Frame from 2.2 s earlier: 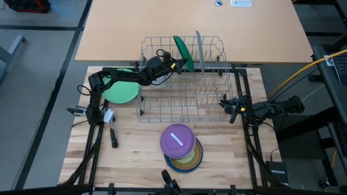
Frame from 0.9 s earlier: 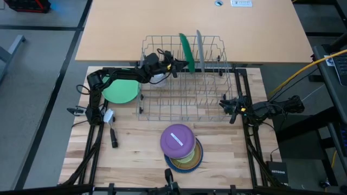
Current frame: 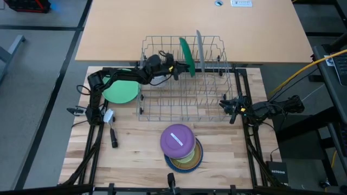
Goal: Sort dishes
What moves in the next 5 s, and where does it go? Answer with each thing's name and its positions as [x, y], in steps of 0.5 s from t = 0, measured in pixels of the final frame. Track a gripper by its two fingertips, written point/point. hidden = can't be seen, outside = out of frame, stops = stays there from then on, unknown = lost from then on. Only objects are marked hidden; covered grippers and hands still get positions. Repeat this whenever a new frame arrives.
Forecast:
dark green plate: [188, 57] [189, 51] [190, 49] [187, 51] [186, 53] [183, 53] stops
robot's left gripper: [190, 66]/[190, 66] [189, 61]/[189, 61] [188, 61]/[188, 61] [188, 60]/[188, 61] [186, 59]/[187, 60] [182, 58]/[183, 58] [177, 59]/[178, 59] [165, 58]/[166, 59] [140, 75]/[142, 78] [132, 98]/[134, 101] [125, 102]/[127, 105]

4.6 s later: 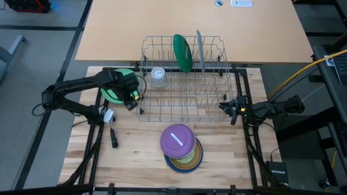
robot's left gripper: [129, 101]/[131, 104] [125, 101]/[127, 105] [126, 101]/[128, 104] [125, 100]/[128, 104] [124, 98]/[127, 101] [125, 99]/[127, 102] [124, 101]/[127, 104] [126, 102]/[126, 102] [125, 104]/[125, 104] [125, 107]/[125, 107] [127, 104]/[127, 104]

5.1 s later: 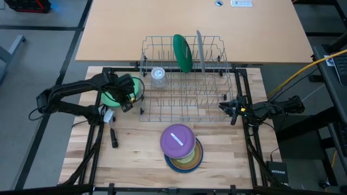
light green plate: [120, 91] [119, 93] [113, 93] [116, 93] [118, 83] [135, 66] [152, 48] [165, 43] [165, 42] [160, 40] [165, 43]
robot's left gripper: [128, 103]/[128, 103] [127, 106]/[127, 106] [126, 100]/[126, 100] [130, 101]/[130, 101] [128, 88]/[128, 88] [127, 62]/[127, 62] [151, 56]/[151, 56] [167, 53]/[167, 53] [167, 53]/[167, 53] [162, 51]/[162, 51] [167, 52]/[167, 52]

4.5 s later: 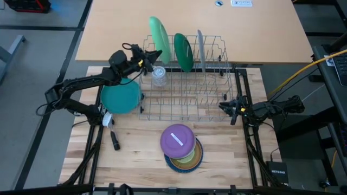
light green plate: [160, 40] [165, 43] [170, 45] [173, 47] [171, 49] [170, 51] [169, 51] [169, 48] [167, 45] stops
robot's left gripper: [162, 51]/[162, 51] [167, 52]/[167, 52] [173, 55]/[173, 55] [173, 56]/[173, 56] [173, 57]/[173, 57] [172, 59]/[172, 59] [170, 57]/[170, 57] [172, 55]/[172, 55] [170, 53]/[170, 53] [169, 51]/[169, 51] [168, 52]/[168, 52]

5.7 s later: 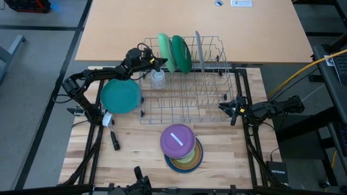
robot's left gripper: [167, 59]/[168, 59] [164, 60]/[166, 61] [155, 61]/[157, 62] [139, 87]/[141, 89] [123, 105]/[126, 108] [126, 109]/[128, 112] [126, 106]/[128, 109] [127, 105]/[129, 109] [130, 109]/[132, 112] [130, 107]/[132, 110] [114, 105]/[115, 108]

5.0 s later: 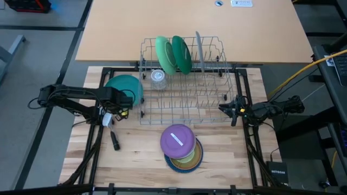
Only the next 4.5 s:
teal plate: [124, 92] [123, 92] [123, 92] [123, 92] [123, 92] [123, 92] [116, 91] [110, 93] [109, 83] [110, 72]
robot's left gripper: [114, 105]/[115, 108] [115, 111]/[117, 113] [115, 111]/[116, 113] [115, 110]/[118, 114] [114, 107]/[117, 113] [120, 107]/[123, 113] [120, 110]/[121, 111] [120, 108]/[120, 108] [122, 96]/[122, 96] [128, 79]/[128, 79]

